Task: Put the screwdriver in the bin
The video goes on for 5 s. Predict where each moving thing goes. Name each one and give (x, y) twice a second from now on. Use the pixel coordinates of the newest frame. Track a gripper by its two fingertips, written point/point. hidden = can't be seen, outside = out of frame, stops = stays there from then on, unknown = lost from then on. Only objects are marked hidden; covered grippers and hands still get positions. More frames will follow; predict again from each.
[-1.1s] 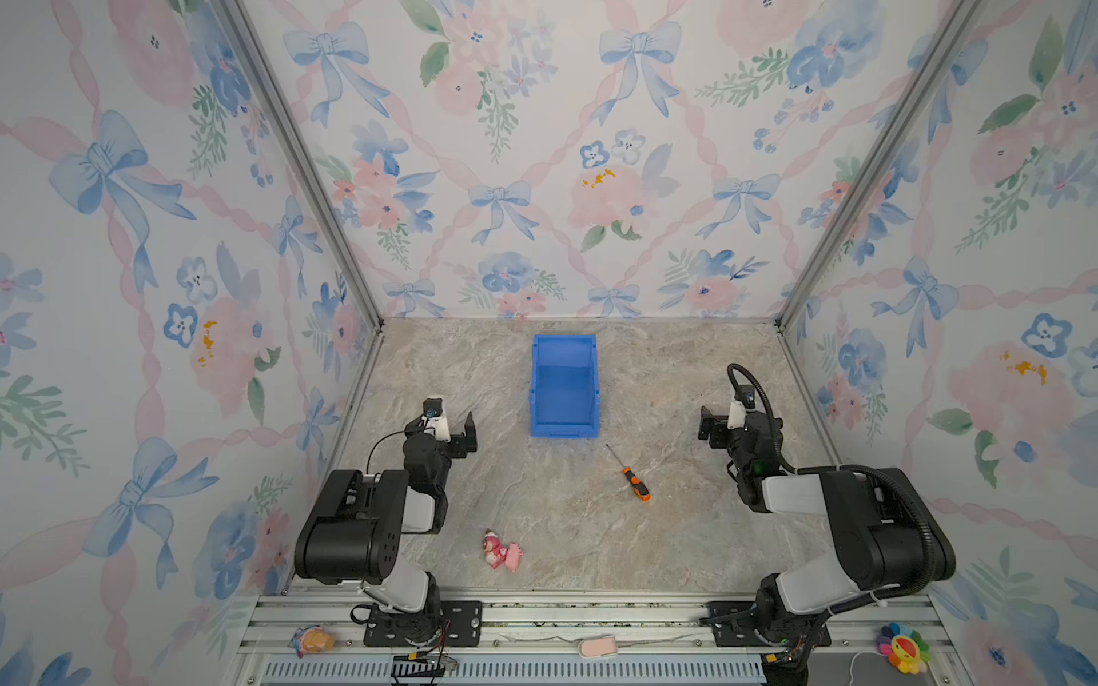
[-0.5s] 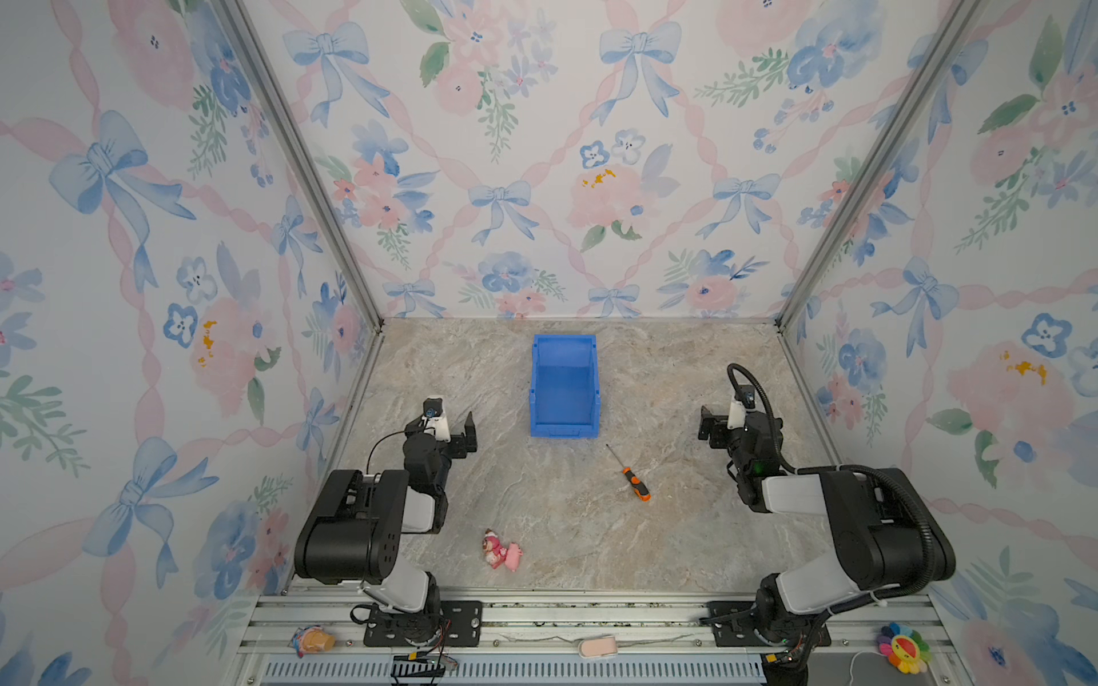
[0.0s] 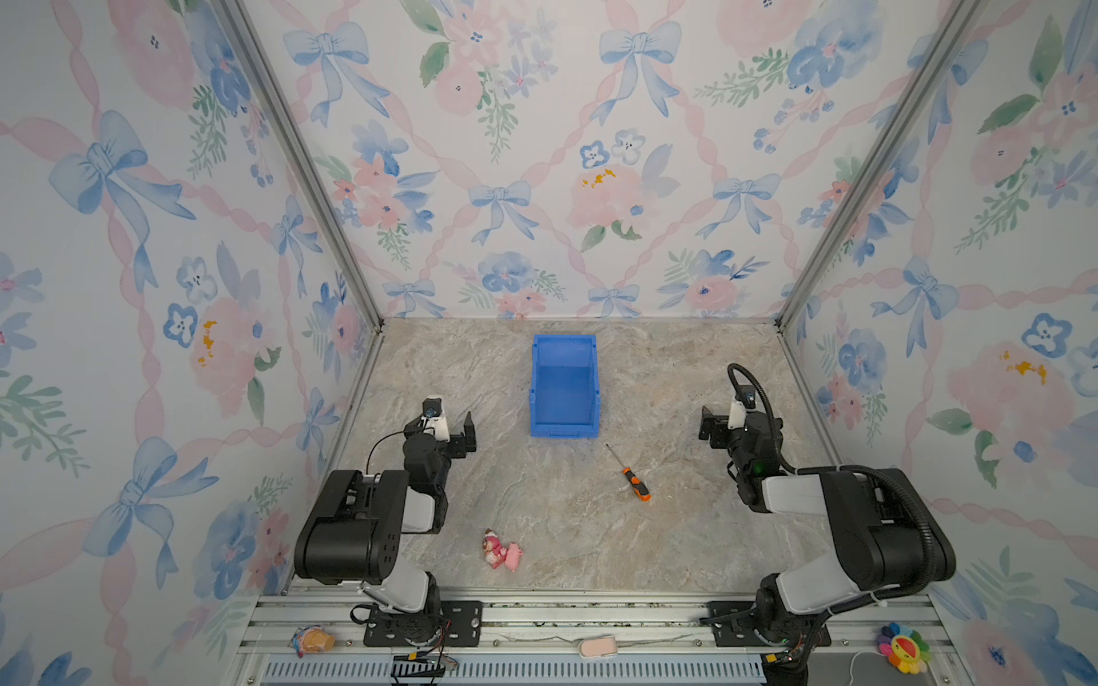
orange and black screwdriver: (631, 477) (631, 477) (631, 477) (631, 477) (632, 477) (634, 476) (637, 472) (634, 446) (610, 382) (573, 382) (553, 384)
left gripper: (431, 412)/(470, 412) (429, 403)/(468, 403) (439, 412)/(479, 412) (458, 412)/(496, 417) (461, 412)/(499, 417) (461, 412)/(499, 417) stops
right gripper: (703, 406)/(741, 408) (710, 386)/(750, 389) (662, 427)/(700, 424) (626, 477)/(655, 461) (622, 489)/(650, 476) (628, 488)/(648, 478) (635, 483)/(647, 476) (632, 456)/(644, 451) (606, 392)/(618, 389) (566, 388)/(580, 386) (547, 391)/(560, 389)

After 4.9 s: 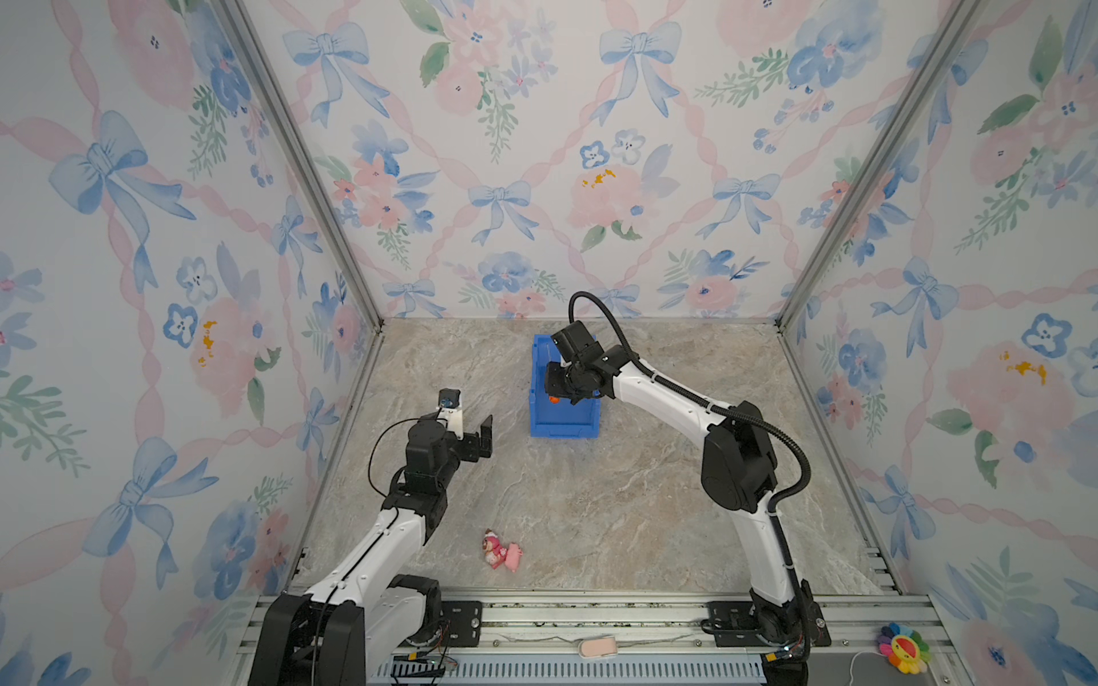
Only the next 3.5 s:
left gripper: (453, 412)/(491, 415) (451, 410)/(491, 413) (451, 410)/(489, 413) (447, 408)/(486, 410) (436, 411)/(476, 412) (424, 418)/(463, 417) (414, 426)/(453, 423) (415, 424)/(455, 420)
right gripper: (547, 389)/(561, 388) (544, 396)/(558, 394) (544, 405)/(558, 403) (542, 405)/(563, 402) (565, 386)/(595, 383) (637, 386)/(677, 385) (727, 419)/(767, 424) (712, 422)/(750, 425)

